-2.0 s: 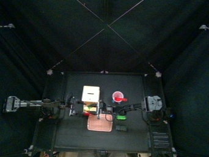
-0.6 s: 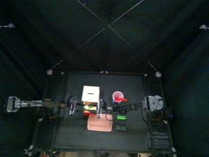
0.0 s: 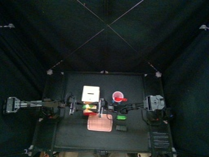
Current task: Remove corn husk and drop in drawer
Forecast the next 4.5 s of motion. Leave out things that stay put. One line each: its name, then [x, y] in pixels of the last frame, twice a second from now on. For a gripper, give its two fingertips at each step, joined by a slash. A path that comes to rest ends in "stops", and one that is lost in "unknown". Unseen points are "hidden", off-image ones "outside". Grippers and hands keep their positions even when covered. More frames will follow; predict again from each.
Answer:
left gripper: [85, 104]/[85, 109] [84, 103]/[84, 108] [84, 103]/[84, 108] [85, 104]/[84, 108] [85, 104]/[84, 108] [85, 103]/[84, 108] [85, 104]/[85, 107] [85, 104]/[85, 105] [87, 105]/[87, 106] [88, 106]/[88, 107]
right gripper: [89, 104]/[89, 109] [89, 104]/[89, 109] [88, 103]/[87, 110] [86, 103]/[86, 112] [86, 103]/[86, 109] [87, 103]/[86, 109] [89, 102]/[88, 108] [91, 101]/[89, 107] [93, 102]/[92, 109] [95, 103]/[94, 109]

